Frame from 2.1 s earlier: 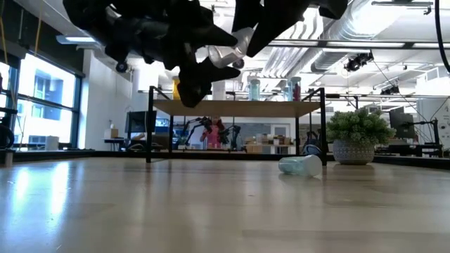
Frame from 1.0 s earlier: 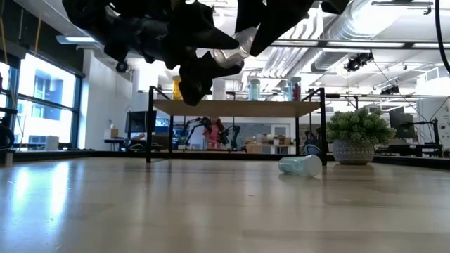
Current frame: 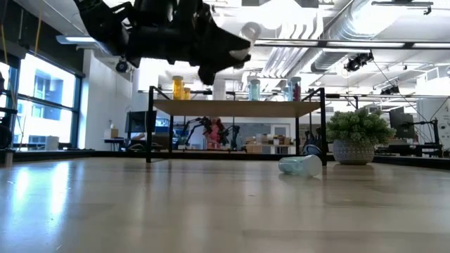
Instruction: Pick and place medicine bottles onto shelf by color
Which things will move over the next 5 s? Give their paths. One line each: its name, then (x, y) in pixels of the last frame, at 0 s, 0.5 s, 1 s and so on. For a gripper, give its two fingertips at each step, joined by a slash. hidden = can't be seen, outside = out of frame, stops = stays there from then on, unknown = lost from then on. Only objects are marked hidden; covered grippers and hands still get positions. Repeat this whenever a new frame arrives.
clear white medicine bottle: (245, 41) (246, 24) (247, 14) (247, 11) (248, 13) (248, 15) (249, 17) (249, 24) (240, 16) (228, 13) (221, 51)
robot's left gripper: (250, 57)/(250, 48) (253, 39)/(252, 29) (256, 30)/(255, 20) (256, 25)/(256, 14) (255, 29)/(256, 18) (255, 30)/(256, 20) (254, 36)/(257, 21) (226, 36)/(226, 20) (212, 17)/outside (199, 18)/outside (179, 41)/(179, 28)
robot's right gripper: outside outside outside outside/(251, 1) outside/(253, 7) (248, 3)/(250, 14) (249, 5)/(251, 15) (254, 16)/(257, 24) (238, 25)/(242, 32) outside/(233, 6) (220, 44)/(224, 48)

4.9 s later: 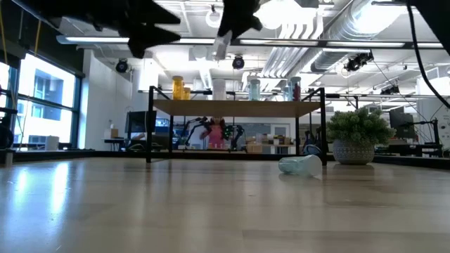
clear white medicine bottle: (222, 44) (219, 76) (220, 80) (221, 84) (217, 70) (224, 73) (222, 81) (219, 86) (218, 88) stops
robot's left gripper: (182, 35)/(181, 21) (178, 42)/(179, 30) stops
robot's right gripper: (222, 35)/(227, 40) (217, 66)/(220, 69) (220, 74)/(223, 75) (220, 77)/(224, 78) (217, 69)/(220, 71) (222, 66)/(226, 68) (221, 76)/(225, 79) (217, 83)/(221, 85) (215, 83)/(220, 85) (213, 82)/(219, 84) (218, 84)/(224, 86)

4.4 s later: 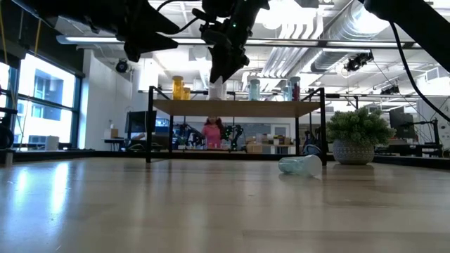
robot's left gripper: (178, 44)/(180, 32) (178, 44)/(180, 32) (178, 44)/(180, 32) (178, 45)/(179, 33) (178, 47)/(178, 34) (178, 46)/(179, 34) (178, 47)/(179, 34) (180, 51)/(182, 38) (184, 52)/(186, 40) stops
robot's right gripper: (213, 82)/(219, 84) (217, 84)/(223, 85) (216, 66)/(222, 69) (236, 56)/(238, 62) (276, 81)/(272, 87) (341, 119)/(328, 123) (407, 130)/(386, 132) (364, 102)/(354, 106) (291, 91)/(296, 100) (287, 143)/(295, 145) (288, 165)/(297, 163)

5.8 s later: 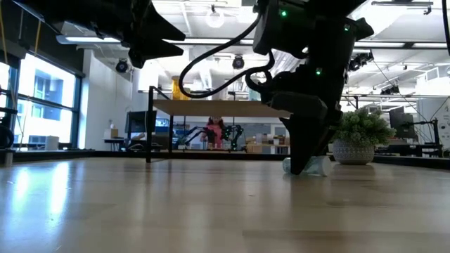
light teal medicine bottle: (307, 166) (302, 164) (281, 116) (259, 69) (256, 27) (257, 21) (257, 19) (259, 15) (260, 15) (260, 19) (260, 22)
robot's left gripper: (184, 52)/(186, 40) (184, 52)/(186, 39) (185, 50)/(184, 33) (199, 54)/(198, 31) (204, 50)/(202, 25) (215, 42)/(212, 15) (250, 45)/(250, 17) (257, 40)/(257, 11) (257, 36)/(257, 17) (256, 35)/(256, 22) (257, 39)/(258, 28)
robot's right gripper: (293, 173)/(301, 171) (292, 171)/(296, 170) (263, 124)/(264, 124) (254, 80)/(248, 74) (253, 40)/(245, 29) (253, 34)/(246, 23) (254, 32)/(246, 22) (257, 26)/(249, 15) (256, 27)/(248, 16) (255, 32)/(247, 20) (257, 36)/(243, 14)

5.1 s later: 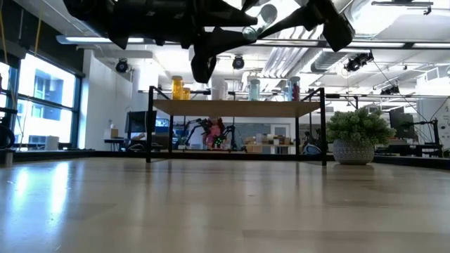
light teal medicine bottle: (260, 23) (259, 32) (257, 41) (258, 39) (258, 37) (260, 27) (262, 12) (262, 4) (261, 1) (261, 4) (258, 4)
robot's left gripper: (257, 40)/(258, 29) (255, 50)/(257, 41) (255, 52)/(256, 44) (254, 53)/(256, 45) (255, 50)/(256, 43) (257, 41)/(258, 34) (260, 25)/(260, 17) (261, 12)/(262, 4) (262, 10)/(262, 2) (261, 14)/(262, 5) (256, 21)/(259, 5)
robot's right gripper: (257, 36)/(243, 13) (257, 34)/(244, 11) (261, 23)/outside (263, 1)/outside outside outside outside outside outside outside outside

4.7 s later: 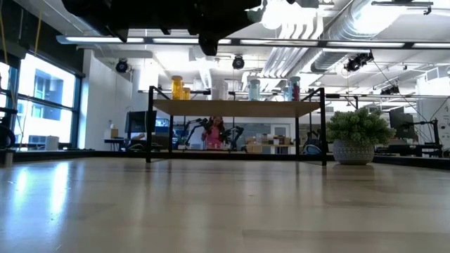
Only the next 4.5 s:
light teal medicine bottle: (260, 5) (257, 4) (258, 28) (259, 52) (260, 76) (265, 77) (273, 83) (266, 83) (255, 82) (256, 89)
robot's left gripper: (261, 16)/(262, 4) (247, 19)/(248, 2) (226, 17)/(225, 1) (224, 20)/(223, 4) stops
robot's right gripper: outside outside outside (262, 29)/(266, 32) (257, 69)/(260, 71) (257, 71)/(261, 73) (266, 68)/(268, 70) (252, 61)/(255, 63) (252, 73)/(256, 75) (254, 82)/(257, 83)

